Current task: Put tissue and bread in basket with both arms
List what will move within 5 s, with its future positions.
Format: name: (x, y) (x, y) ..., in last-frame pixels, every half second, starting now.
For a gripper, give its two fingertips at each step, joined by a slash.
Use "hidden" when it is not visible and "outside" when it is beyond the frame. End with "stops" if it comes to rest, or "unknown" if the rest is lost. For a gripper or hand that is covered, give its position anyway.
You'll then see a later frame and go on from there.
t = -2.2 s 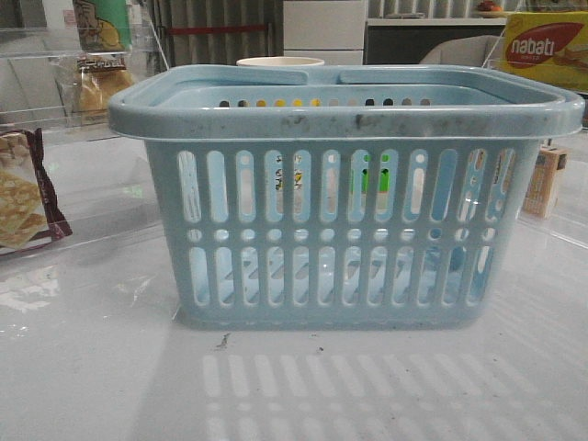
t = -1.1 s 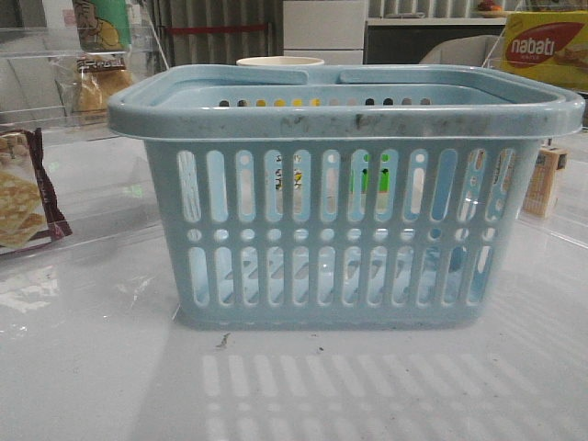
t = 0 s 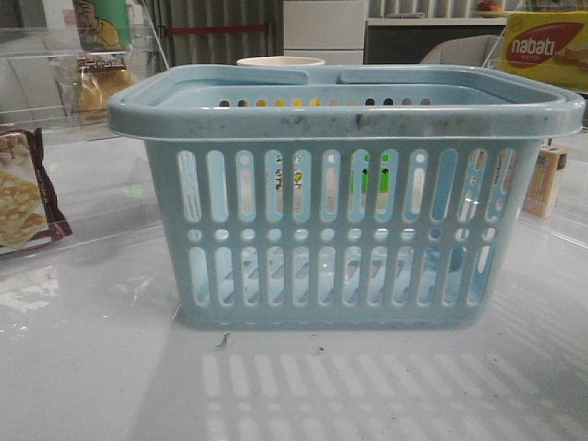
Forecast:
black tissue pack: hidden hidden hidden hidden hidden hidden hidden (350, 66) (371, 134) (392, 203) (414, 272)

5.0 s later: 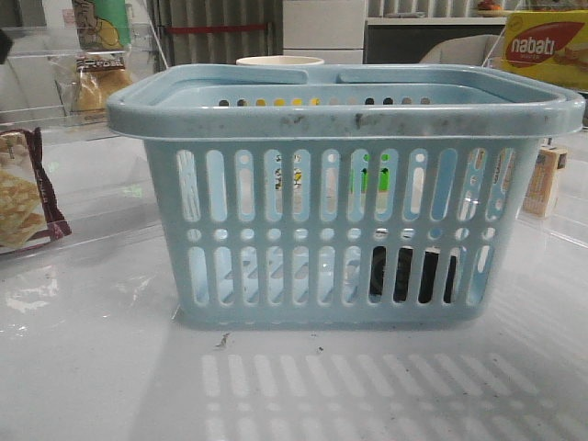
bread in clear wrapper: (99, 86) (101, 83) (102, 80) (191, 6) (262, 246) (263, 252) stops
left gripper: outside outside (118, 38)/(95, 86) outside (298, 44)/(248, 43) outside outside outside outside outside outside

